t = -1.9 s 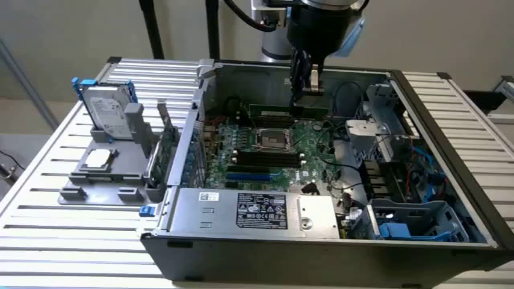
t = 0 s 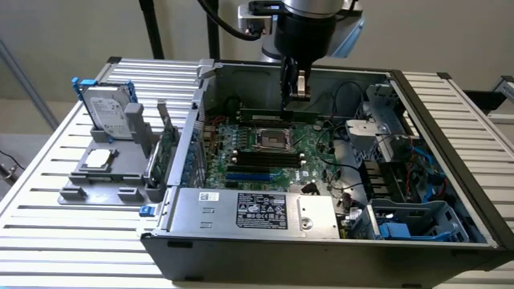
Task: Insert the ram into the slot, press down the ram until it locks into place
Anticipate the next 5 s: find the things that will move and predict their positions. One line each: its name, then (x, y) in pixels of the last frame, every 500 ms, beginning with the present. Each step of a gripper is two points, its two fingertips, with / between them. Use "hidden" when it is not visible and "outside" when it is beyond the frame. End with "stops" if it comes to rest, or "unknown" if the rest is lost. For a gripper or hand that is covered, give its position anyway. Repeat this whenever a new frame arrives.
green RAM module: (279, 116) (278, 122) (277, 127) (276, 132) (276, 137) (275, 141) (274, 145) (272, 149) (271, 153) (270, 155) (270, 157)
black robot gripper: (286, 115)/(286, 112) (285, 120)/(285, 117) (284, 126)/(284, 123) (283, 131)/(283, 128) (282, 137)/(282, 133) (281, 141)/(281, 138) (280, 145)/(280, 142) (278, 149)/(278, 145) (277, 153)/(277, 149) (277, 155)/(277, 152) (275, 157)/(275, 153)

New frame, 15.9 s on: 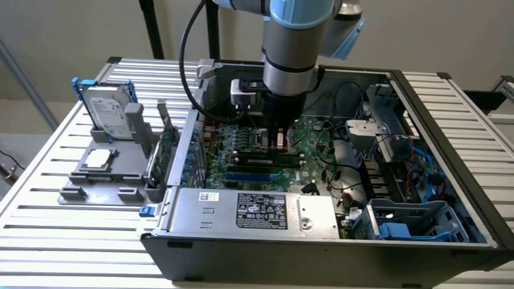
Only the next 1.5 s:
black robot gripper: (272, 157)/(272, 154) (273, 152)/(273, 149) (274, 147)/(274, 144) (275, 146)/(275, 142)

